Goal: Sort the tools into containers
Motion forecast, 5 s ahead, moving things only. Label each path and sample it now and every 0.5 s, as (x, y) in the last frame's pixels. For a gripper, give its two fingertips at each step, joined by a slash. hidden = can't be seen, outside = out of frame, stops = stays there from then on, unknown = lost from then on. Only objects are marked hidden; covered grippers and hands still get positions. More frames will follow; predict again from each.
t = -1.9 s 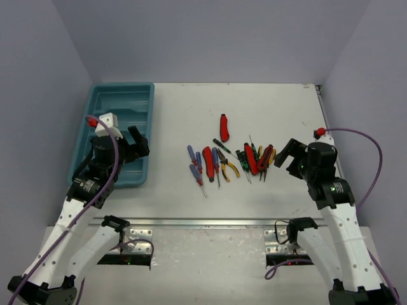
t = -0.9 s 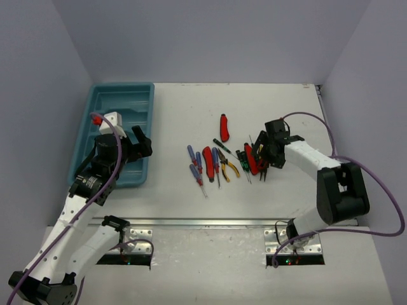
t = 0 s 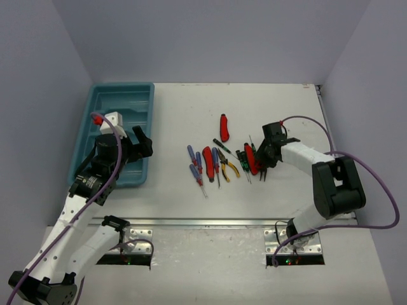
red and black utility knife: (265, 158) (242, 146) (215, 155) (199, 156) (133, 154) (116, 170) (117, 175) (117, 174) (117, 174) (117, 174) hidden
red and black utility knife: (224, 128) (224, 128) (224, 128) (224, 128) (224, 128) (224, 128) (224, 128) (224, 128) (224, 127) (213, 121) (202, 127)
robot's left gripper: (127, 144)/(150, 140) (154, 142)/(172, 136) (193, 148)/(203, 139) (200, 144)/(202, 143) (113, 143)/(114, 141) (105, 170)/(107, 164) (97, 167)/(106, 146) (96, 150)/(114, 135) (105, 149)/(124, 137) (170, 137)/(181, 132) (194, 133)/(202, 129)
robot's right gripper: (257, 159)/(264, 163) (237, 152)/(244, 152) (210, 163)/(216, 159) (198, 160)/(203, 156) (222, 145)/(243, 142) (228, 149)/(249, 146) (222, 151)/(243, 150) (216, 129)/(231, 130) (221, 130)/(226, 130) (215, 114)/(220, 112) (197, 144)/(201, 141)

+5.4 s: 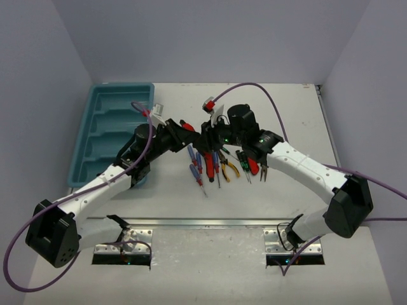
red and black utility knife: (196, 135) (139, 150) (109, 165) (114, 175) (112, 177) (112, 177) (112, 177) (112, 177) hidden (112, 177) (112, 177)
red and black utility knife: (251, 159) (251, 159) (251, 159) (251, 159) (251, 159) (251, 159) (251, 159) (251, 160) (239, 154) (219, 149) (205, 147)
robot's left gripper: (198, 135)/(200, 134) (114, 139)/(115, 137) (104, 168)/(105, 166) (105, 171)/(115, 150) (113, 149)/(128, 136) (120, 153)/(136, 142) (121, 152)/(137, 142) (124, 152)/(141, 143) (151, 147)/(166, 140) (196, 147)/(208, 142) (210, 141)/(211, 141)
robot's right gripper: (194, 144)/(198, 140) (213, 141)/(233, 134) (230, 141)/(251, 138) (229, 144)/(250, 142) (246, 154)/(256, 152) (249, 163)/(257, 162) (249, 165)/(255, 164) (247, 166)/(252, 165) (245, 160)/(252, 158) (211, 158)/(217, 155) (204, 157)/(209, 154)

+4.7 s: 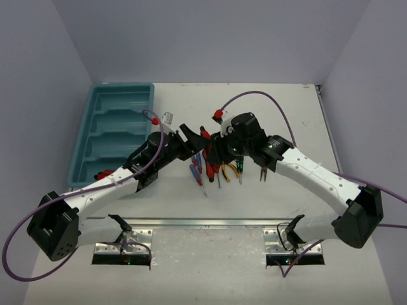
red and black utility knife: (210, 149) (202, 144) (104, 154) (109, 172) (106, 175) stops
red and black utility knife: (209, 163) (209, 163) (209, 163) (209, 163) (209, 163) (209, 163) (209, 163) (210, 163) (203, 155) (195, 154) (179, 149)
robot's left gripper: (202, 145)/(211, 141) (200, 140)/(202, 139) (96, 152)/(97, 150) (105, 171)/(107, 168) (100, 172)/(109, 150) (101, 148)/(117, 134) (108, 152)/(125, 140) (113, 151)/(129, 140) (161, 143)/(171, 138) (185, 145)/(192, 142) (189, 141)/(191, 140)
robot's right gripper: (208, 159)/(213, 156) (199, 158)/(217, 149) (235, 145)/(256, 143) (230, 150)/(251, 147) (220, 155)/(240, 152) (201, 158)/(211, 156) (205, 162)/(213, 161) (206, 163)/(212, 162) (200, 151)/(206, 150) (192, 155)/(197, 153) (185, 156)/(203, 150)

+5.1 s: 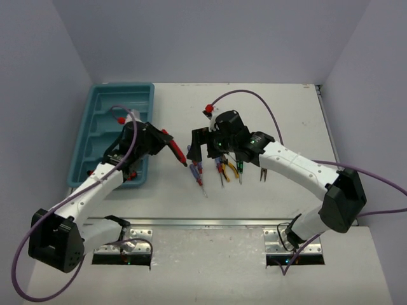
red and black utility knife: (174, 147) (104, 167) (109, 170) (113, 170) stops
blue and red screwdriver: (219, 166) (219, 166) (219, 166) (219, 166) (220, 166) (221, 166) (222, 166) (219, 165) (205, 162) (199, 162) (163, 145)
green and black precision screwdriver: (223, 149) (223, 149) (223, 149) (223, 149) (226, 148) (229, 147) (231, 145) (231, 144) hidden hidden hidden
robot's left gripper: (169, 138)/(171, 137) (92, 164)/(94, 161) (95, 169)/(104, 148) (99, 152)/(112, 136) (106, 151)/(123, 138) (108, 152)/(125, 140) (110, 153)/(127, 141) (114, 152)/(131, 141) (164, 140)/(176, 136) (196, 143)/(198, 143) (163, 131)/(166, 130)
robot's right gripper: (189, 155)/(207, 150) (216, 151)/(235, 149) (215, 153)/(234, 152) (211, 155)/(219, 154) (213, 161)/(219, 160) (214, 157)/(222, 155) (218, 159)/(225, 158) (219, 161)/(221, 161) (199, 156)/(201, 156) (192, 158)/(194, 157) (201, 153)/(219, 148)

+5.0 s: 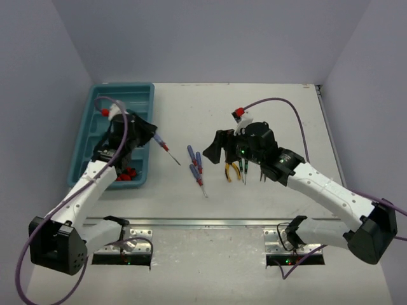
blue and red screwdriver: (163, 145) (120, 146) (112, 149) stops
blue and red screwdriver: (200, 166) (200, 166) (200, 166) (200, 167) (202, 167) (203, 168) (203, 163) (201, 158) (200, 157) (198, 154) (186, 146)
robot's left gripper: (153, 129)/(156, 127) (98, 141)/(99, 138) (90, 152)/(92, 137) (92, 134)/(97, 112) (104, 140)/(118, 124) (110, 144)/(126, 131) (147, 150)/(161, 141) (194, 149)/(200, 149) (199, 145)/(201, 145) (199, 142)/(200, 142) (190, 135)/(192, 135)
robot's right gripper: (204, 152)/(223, 148) (218, 155)/(238, 154) (213, 165)/(232, 163) (203, 156)/(212, 155) (200, 164)/(207, 163) (202, 165)/(206, 164) (211, 169)/(213, 169) (196, 156)/(197, 155) (197, 154)/(198, 154) (196, 153)/(197, 153) (191, 164)/(196, 156)

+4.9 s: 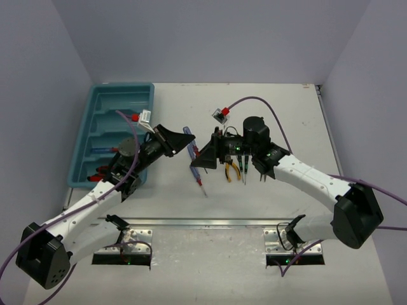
blue and red screwdriver: (195, 148) (129, 131) (118, 146) (123, 151) (123, 151) (123, 151) hidden (123, 151) stops
blue and red screwdriver: (193, 159) (193, 159) (193, 159) (193, 159) (193, 159) (199, 159) (192, 161) (185, 160) (149, 126) (117, 144) (119, 146)
robot's left gripper: (192, 136)/(194, 136) (113, 124)/(114, 121) (100, 142)/(103, 130) (95, 134)/(102, 113) (104, 146)/(120, 131) (116, 149)/(132, 137) (164, 145)/(173, 143) (183, 145)/(184, 145) (130, 115)/(132, 113) (103, 140)/(104, 138) (94, 145)/(102, 123)
robot's right gripper: (192, 163)/(195, 157) (210, 152)/(227, 149) (216, 157)/(235, 156) (199, 160)/(208, 159) (192, 157)/(200, 155) (198, 157)/(200, 156) (190, 160)/(192, 159) (181, 159)/(182, 158) (191, 156)/(209, 152) (208, 163)/(229, 161) (198, 175)/(214, 170)

